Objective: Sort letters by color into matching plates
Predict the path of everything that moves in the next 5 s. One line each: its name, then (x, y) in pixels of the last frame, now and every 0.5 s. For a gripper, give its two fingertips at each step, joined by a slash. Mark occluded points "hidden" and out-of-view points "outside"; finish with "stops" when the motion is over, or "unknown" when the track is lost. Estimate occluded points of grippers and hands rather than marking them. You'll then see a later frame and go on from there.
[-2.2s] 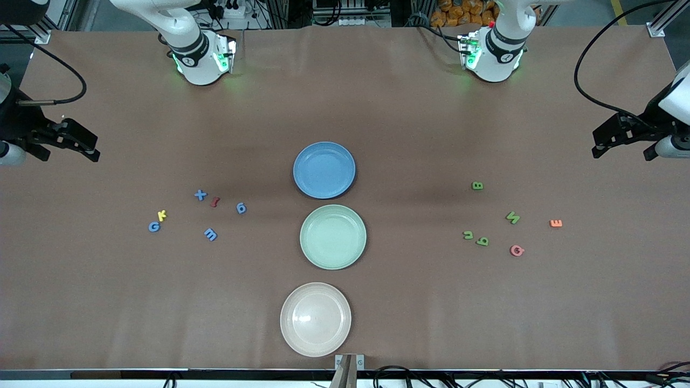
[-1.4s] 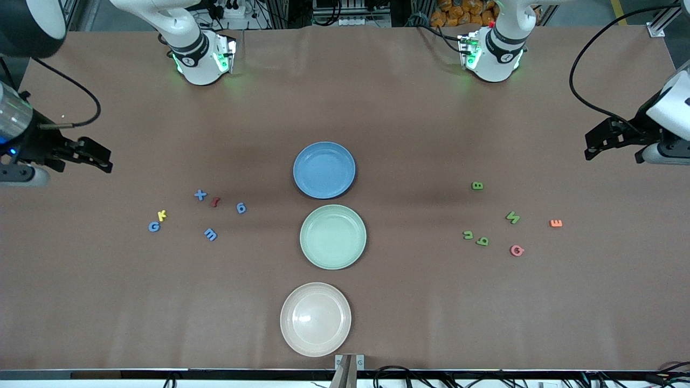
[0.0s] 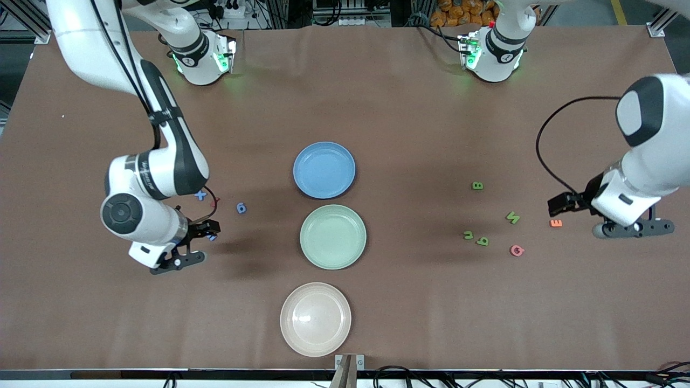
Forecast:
robot's left gripper: (552, 213)/(590, 211) (543, 250)/(576, 241) (514, 265)/(529, 239) (498, 268)/(501, 238) (488, 268)/(489, 239) (481, 262)/(482, 234) (478, 259)/(480, 232) (480, 259)/(482, 232) (481, 260)/(483, 232) (482, 254)/(484, 241) (483, 253)/(484, 243)
robot's right gripper: (181, 241)/(213, 233) (195, 247)/(222, 234) (195, 244)/(220, 230) (195, 242)/(216, 230) (199, 240)/(215, 231) (204, 238)/(211, 234) (217, 230)/(224, 226) (267, 205)/(275, 202) (305, 179)/(313, 176) (319, 163)/(327, 161) (309, 166)/(334, 160)

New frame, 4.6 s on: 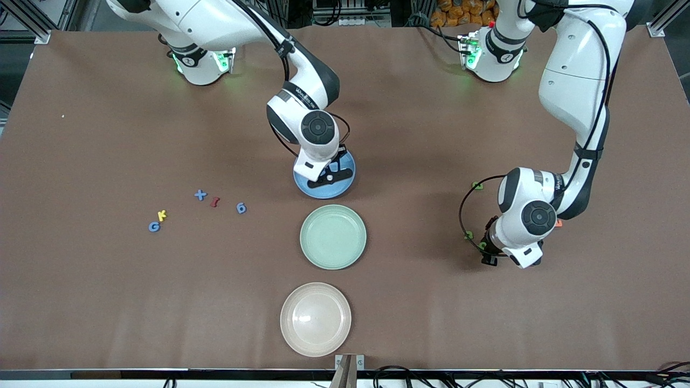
green letter P: (482, 246) (480, 252) (473, 257) (438, 257) (404, 258) (374, 254) (353, 241) (345, 236) hidden hidden hidden
robot's left gripper: (483, 253)/(484, 243) (483, 253)/(484, 243) (478, 266)/(478, 258) (453, 271)/(454, 263) (402, 269)/(404, 262) (374, 261)/(377, 254) (355, 248)/(359, 242) (346, 242)/(350, 237) (338, 238)/(343, 233) (339, 240)/(344, 235) (337, 243)/(349, 232)
robot's right gripper: (317, 163)/(330, 160) (304, 169)/(330, 163) (252, 190)/(280, 185) (185, 191)/(215, 188) (133, 203)/(161, 207) (128, 213)/(153, 219) (138, 221)/(158, 225) (141, 223)/(160, 227) (142, 224)/(159, 228) (145, 225)/(160, 228) (148, 226)/(157, 228)

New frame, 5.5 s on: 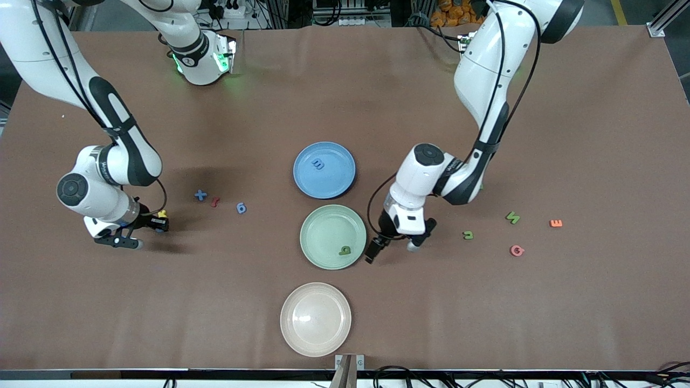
blue letter G: hidden hidden (217, 212) (238, 202) (273, 185) (302, 170) hidden hidden (318, 163) stops
robot's left gripper: (370, 263)/(384, 246) (416, 269)/(430, 248) (455, 260)/(473, 239) (474, 228)/(496, 211) (452, 205)/(476, 193) (448, 193)/(475, 187) (471, 184)/(499, 182) (461, 182)/(487, 182) (461, 183)/(487, 184) (463, 186)/(489, 187) (468, 188)/(483, 189)
robot's right gripper: (156, 227)/(165, 228) (176, 220)/(185, 223) (224, 206)/(233, 210) (272, 186)/(281, 191) (310, 166)/(318, 171) (319, 160)/(328, 165) (314, 158)/(323, 162) (309, 156)/(326, 165) (304, 160)/(322, 171) (279, 166)/(299, 178) (247, 182)/(269, 191)

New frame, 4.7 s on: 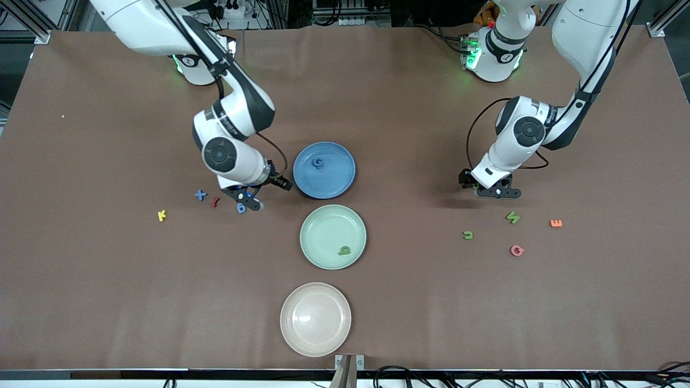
green letter B: (477, 185) hidden hidden hidden hidden hidden hidden (340, 244) stops
robot's left gripper: (464, 187)/(488, 188) (470, 189)/(481, 189) (466, 203)/(475, 201) (443, 227)/(452, 223) (402, 241)/(411, 236) (378, 248)/(386, 242) (351, 236)/(359, 230) (343, 235)/(361, 224) (374, 256)/(394, 240) (412, 253)/(436, 239) (444, 244)/(472, 234)
robot's right gripper: (265, 173)/(285, 184) (239, 187)/(262, 191) (229, 199)/(252, 193) (227, 210)/(246, 202) (233, 211)/(249, 204) (235, 211)/(242, 207) (233, 211)/(240, 208) (239, 205)/(246, 203) (267, 187)/(274, 186) (293, 169)/(301, 168) (307, 161)/(315, 160)

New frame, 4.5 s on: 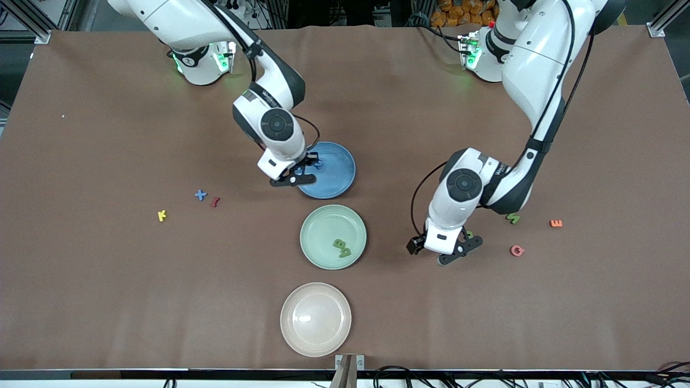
robot's left gripper: (416, 252)/(440, 239) (445, 243)/(473, 234) (451, 239)/(480, 234) (449, 235)/(476, 232) (454, 234)/(482, 232) (465, 236)/(479, 235) (468, 240)/(476, 239) (452, 244)/(460, 241) (421, 248)/(428, 244) (372, 238)/(378, 234) (348, 231)/(354, 227)
robot's right gripper: (295, 167)/(303, 166) (308, 161)/(315, 161) (310, 163)/(317, 162) (309, 162)/(319, 162) (306, 163)/(321, 163) (271, 169)/(286, 169) (234, 181)/(250, 177) (214, 185)/(229, 176) (200, 193)/(212, 182) (198, 196)/(209, 184) (196, 197)/(206, 185)

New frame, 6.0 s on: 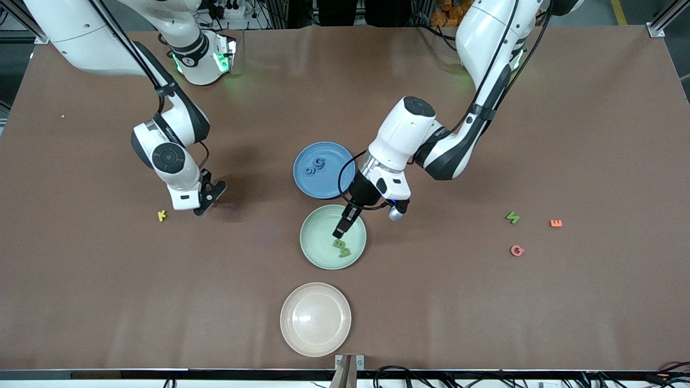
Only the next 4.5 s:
blue letter X: hidden hidden hidden hidden (270, 172) (294, 163) (313, 159) (318, 161) stops
robot's left gripper: (335, 237)/(338, 231) (335, 235)/(338, 229) (334, 235)/(343, 216) (346, 235)/(359, 216) (376, 239)/(392, 220) (398, 240)/(416, 221) (419, 232)/(442, 218) (444, 209)/(471, 200) (475, 204)/(504, 198) (504, 203)/(533, 200)
robot's right gripper: (193, 200)/(201, 191) (194, 199)/(200, 193) (199, 193)/(205, 187) (227, 184)/(234, 179) (265, 169)/(273, 165) (294, 156)/(302, 153) (313, 153)/(321, 151) (314, 156)/(322, 154) (313, 158)/(321, 155) (311, 161)/(324, 157)

